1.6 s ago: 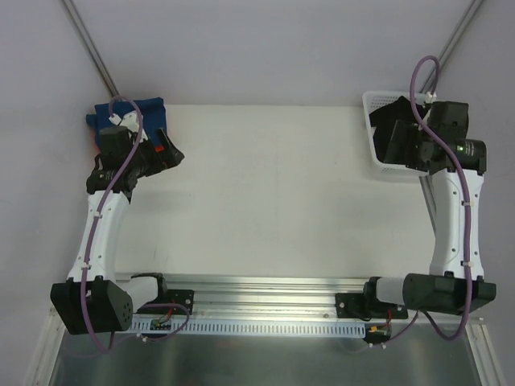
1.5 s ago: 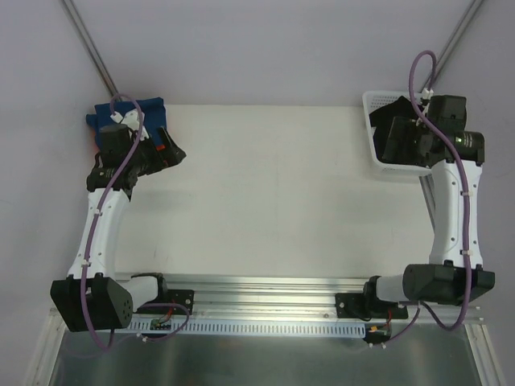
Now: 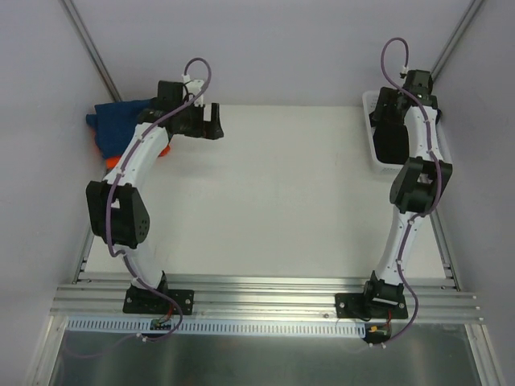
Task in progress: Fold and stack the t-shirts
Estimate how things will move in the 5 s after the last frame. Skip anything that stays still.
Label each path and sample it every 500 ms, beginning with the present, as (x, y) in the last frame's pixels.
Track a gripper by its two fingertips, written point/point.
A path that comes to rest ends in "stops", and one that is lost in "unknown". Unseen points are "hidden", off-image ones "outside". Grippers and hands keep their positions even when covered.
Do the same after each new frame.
black t-shirt: (402, 130) (402, 130) (402, 130) (402, 130) (402, 130) (402, 130) (402, 130) (402, 130) (402, 122) (388, 112) (344, 103)
robot's left gripper: (198, 130)/(223, 134) (213, 130)/(237, 139) (218, 126)/(242, 135) (226, 129)/(250, 139) (227, 129)/(251, 139) (227, 128)/(251, 138) (228, 125)/(252, 135) (230, 126)/(255, 136) (233, 123)/(258, 133) (201, 121)/(226, 121) (169, 126)/(196, 121)
robot's right gripper: (377, 119)/(402, 124) (395, 117)/(409, 120) (391, 118)/(407, 121) (382, 123)/(390, 125) (388, 129)/(392, 130) (391, 131)/(391, 131) (390, 110)/(407, 114) (390, 131)/(400, 133) (400, 122)/(400, 122) (397, 51)/(397, 51) (320, 39)/(320, 39)

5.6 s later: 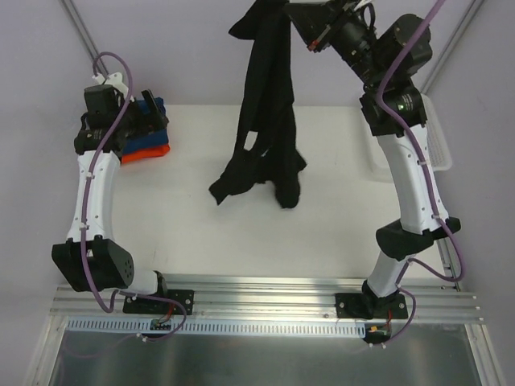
black t-shirt: (263, 117) (273, 141) (295, 149) (323, 139) (306, 164) stops
robot's left gripper: (138, 128)/(166, 119) (129, 123)/(159, 114) (137, 125)/(164, 116) (135, 120)/(162, 111) (135, 121)/(162, 113) (160, 140)/(181, 131) (172, 141)/(193, 134) (174, 138)/(195, 132) (176, 138)/(196, 131) (177, 140)/(197, 133) (181, 142)/(201, 135)
robot's right gripper: (285, 5)/(285, 5) (265, 144)/(265, 144) (366, 58)/(366, 58) (245, 110)/(249, 110) (249, 116)/(259, 118) (319, 103)/(330, 106) (333, 107)/(343, 107) (341, 117)/(351, 115) (340, 138)/(350, 136) (348, 141)/(359, 140) (350, 141)/(357, 141)

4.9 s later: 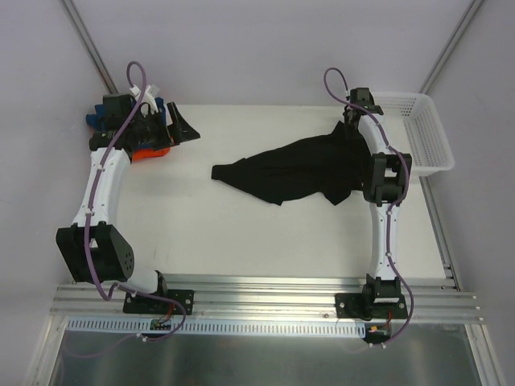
black t-shirt: (306, 165) (306, 165) (306, 165) (301, 164) (296, 163) (296, 159) (296, 190) (296, 198) stops
robot's left gripper: (179, 141)/(199, 134) (182, 141)/(201, 133) (203, 151)/(221, 142) (196, 143)/(213, 133) (201, 151)/(217, 140) (189, 144)/(208, 139) (179, 146)/(198, 139) (177, 147)/(197, 139) (175, 148)/(193, 138) (172, 154)/(190, 142) (171, 153)/(189, 141)
robot's right gripper: (352, 140)/(359, 139) (349, 145)/(349, 145) (345, 141)/(345, 141) (322, 96)/(322, 96) (320, 89)/(320, 89) (307, 76)/(307, 76) (290, 133)/(304, 120) (291, 195)/(302, 194) (281, 202)/(292, 201) (280, 195)/(291, 195) (279, 196)/(289, 196)

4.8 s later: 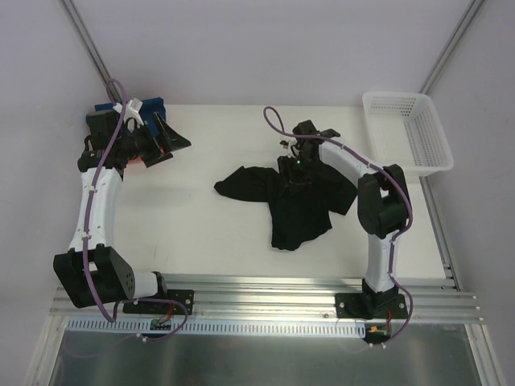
black t-shirt: (296, 198) (295, 199) (294, 195) (296, 184) (306, 168) (322, 149) (336, 139) (331, 128) (343, 124) (345, 144) (332, 148)
robot's left gripper: (171, 153)/(189, 141) (172, 155)/(189, 142) (174, 153)/(190, 140) (183, 151)/(198, 137) (225, 147)/(242, 137) (258, 157)/(275, 153) (254, 147)/(271, 142) (248, 145)/(265, 141) (260, 168)/(277, 165) (259, 156)/(277, 154) (239, 176)/(253, 168)
robot's right gripper: (280, 195)/(290, 195) (279, 204)/(286, 203) (288, 193)/(288, 193) (301, 140)/(301, 140) (355, 90)/(355, 90) (388, 43)/(388, 43) (380, 20)/(380, 20) outside outside (377, 2)/(377, 2) outside

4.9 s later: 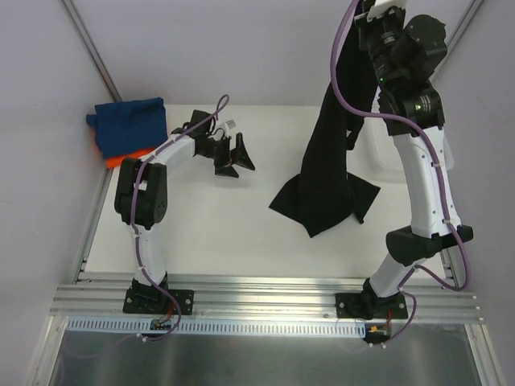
black t-shirt: (332, 147) (334, 151) (341, 150) (347, 145) (348, 145) (348, 145) (356, 135) (345, 144) (319, 159) (305, 140) (319, 169)
robot's left gripper: (240, 175)/(256, 168) (242, 192)/(256, 183) (258, 203)/(272, 193) (268, 199)/(281, 190) (269, 196)/(282, 188) (260, 181)/(273, 172) (263, 151)/(277, 145) (278, 162)/(292, 157) (203, 118)/(217, 109) (157, 111)/(168, 98) (168, 123)/(176, 109)
robot's right gripper: (370, 2)/(370, 2) outside outside outside outside outside outside outside (295, 9)/(295, 9) (249, 36)/(249, 36) (426, 71)/(426, 71)

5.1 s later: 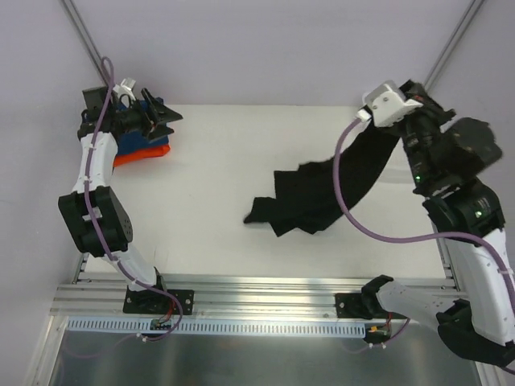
black t-shirt: (327, 183) (326, 210) (326, 208) (327, 206) (328, 204) (329, 203) (323, 190) (294, 163) (278, 132) (281, 133) (279, 150)
robot's left gripper: (175, 129)/(182, 115) (223, 213)/(231, 196) (241, 213)/(250, 202) (260, 215)/(271, 208) (266, 224)/(277, 218) (275, 228)/(278, 226) (263, 203)/(264, 203) (207, 148)/(208, 148) (175, 100)/(176, 100) (164, 96)/(165, 96) (161, 85)/(162, 85)
robot's right gripper: (413, 83)/(413, 83) (372, 122)/(372, 122) (365, 113)/(365, 113) (375, 111)/(375, 111) (384, 111)/(384, 111) (386, 111)/(386, 111) (386, 105)/(386, 105) (402, 93)/(402, 93) (410, 61)/(410, 61) (412, 69)/(412, 69) (414, 61)/(414, 61)

